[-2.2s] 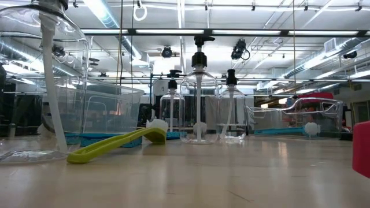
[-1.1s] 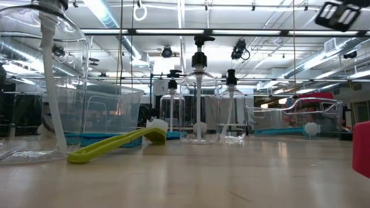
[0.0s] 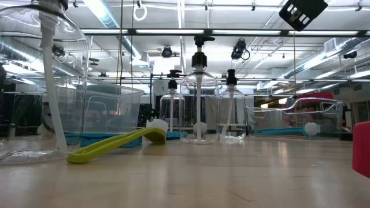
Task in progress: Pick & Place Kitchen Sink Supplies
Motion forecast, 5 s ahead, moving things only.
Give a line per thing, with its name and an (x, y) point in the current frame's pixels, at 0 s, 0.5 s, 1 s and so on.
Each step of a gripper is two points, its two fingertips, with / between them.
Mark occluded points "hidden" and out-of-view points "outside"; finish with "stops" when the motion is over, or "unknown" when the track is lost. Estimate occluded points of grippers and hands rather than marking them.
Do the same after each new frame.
red dish brush: (364, 148) (364, 148) (364, 148) (364, 148) (364, 149) (365, 151) (365, 153) (342, 50) (317, 11) (299, 31) (292, 55)
robot's right gripper: outside/(298, 2) outside outside outside outside outside outside (364, 42)/(362, 44) (283, 14)/(283, 15) (273, 37)/(273, 37) (273, 55)/(273, 55)

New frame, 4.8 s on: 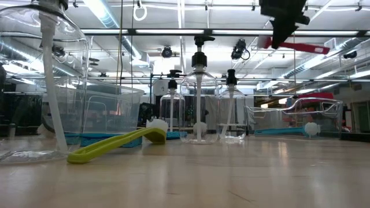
red dish brush: (293, 46) (290, 69) (287, 91) (284, 113) (282, 130) stops
robot's left gripper: outside outside outside outside outside (129, 8)/(131, 5) (145, 38)/(150, 34) (153, 52)/(157, 47) (157, 62)/(161, 57) (157, 61)/(161, 57) (161, 57)/(168, 51)
robot's right gripper: (274, 49)/(274, 49) (272, 72)/(273, 72) (275, 84)/(276, 83) (266, 83)/(273, 82) (225, 31)/(227, 42) (217, 6)/(217, 19) (219, 14)/(219, 27) (221, 13)/(219, 25) (234, 51)/(234, 56) (231, 48)/(230, 51) (224, 50)/(224, 52)

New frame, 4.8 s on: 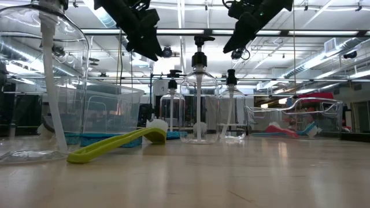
clear pump bottle: (172, 106) (172, 106) (172, 106) (172, 106) (172, 106) (176, 75) (158, 39) (128, 38) (122, 68) (117, 92) (114, 102)
robot's left gripper: (158, 61)/(163, 56) (160, 58)/(168, 50) (166, 80)/(172, 77) (172, 90)/(179, 88) (174, 89)/(177, 88) (177, 58)/(180, 57) (158, 21)/(162, 21) (132, 26)/(135, 25) (126, 55)/(130, 55) (118, 79)/(124, 80) (117, 87)/(123, 89)
robot's right gripper: (224, 50)/(224, 52) (225, 45)/(225, 48) (225, 43)/(225, 46) (225, 43)/(226, 46) (225, 43)/(226, 46) (225, 43)/(226, 46) (225, 42)/(225, 46) (221, 38)/(222, 42) stops

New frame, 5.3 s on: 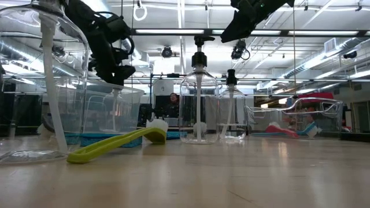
robot's left gripper: (116, 87)/(123, 89) (113, 85)/(124, 89) (117, 71)/(129, 75) (127, 47)/(139, 50) (146, 34)/(157, 32) (161, 23)/(171, 16) (165, 17)/(174, 8) stops
robot's right gripper: (221, 38)/(222, 42) (221, 38)/(222, 42) (221, 37)/(222, 42) (221, 37)/(222, 42) (221, 37)/(222, 42) (221, 30)/(219, 36) (226, 26)/(222, 35) (234, 28)/(228, 38) (234, 46)/(233, 48) (240, 47)/(233, 49) (236, 54)/(227, 53)

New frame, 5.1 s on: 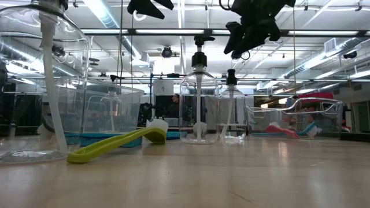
clear pump bottle: (232, 107) (232, 107) (232, 107) (232, 107) (231, 107) (230, 107) (230, 107) (223, 88) (206, 52) (185, 36) (164, 34)
robot's left gripper: (164, 19)/(173, 10) (161, 23)/(170, 14) (160, 25)/(168, 16) (160, 24)/(169, 16) (160, 24)/(169, 16) (160, 24)/(169, 16) (159, 24)/(168, 17) (156, 23)/(166, 16) (146, 22)/(156, 16) (136, 29)/(146, 25) (117, 30)/(128, 28)
robot's right gripper: (234, 55)/(225, 54) (230, 67)/(220, 65) (228, 65)/(221, 65) (249, 57)/(242, 62) (236, 80)/(235, 82) (226, 84)/(227, 86) (224, 84)/(226, 86) (221, 69)/(223, 71) (209, 28)/(211, 31) (190, 11)/(192, 15) (168, 13)/(170, 17)

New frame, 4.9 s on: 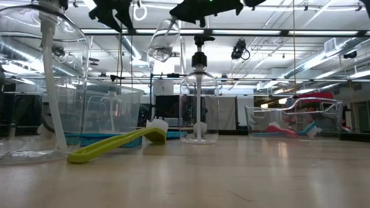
clear pump bottle: (165, 35) (159, 32) (153, 29) (158, 44) (169, 70) (179, 95) (182, 104) (183, 105) stops
robot's left gripper: (121, 32)/(132, 30) (107, 26)/(118, 23) (113, 23)/(123, 18) (131, 21)/(138, 12) (141, 23)/(148, 13) (140, 23)/(147, 14) (140, 24)/(147, 14) (140, 23)/(148, 13) (140, 23)/(148, 13) (140, 23)/(148, 13) (150, 36)/(159, 27)
robot's right gripper: (171, 12)/(173, 16) (162, 15)/(165, 18) (162, 10)/(165, 14) (164, 16)/(165, 21) (169, 48)/(171, 50) (174, 72)/(176, 74) (176, 80)/(179, 82) (177, 81)/(180, 84) (176, 81)/(180, 85) (179, 61)/(185, 67) (205, 7)/(209, 16)

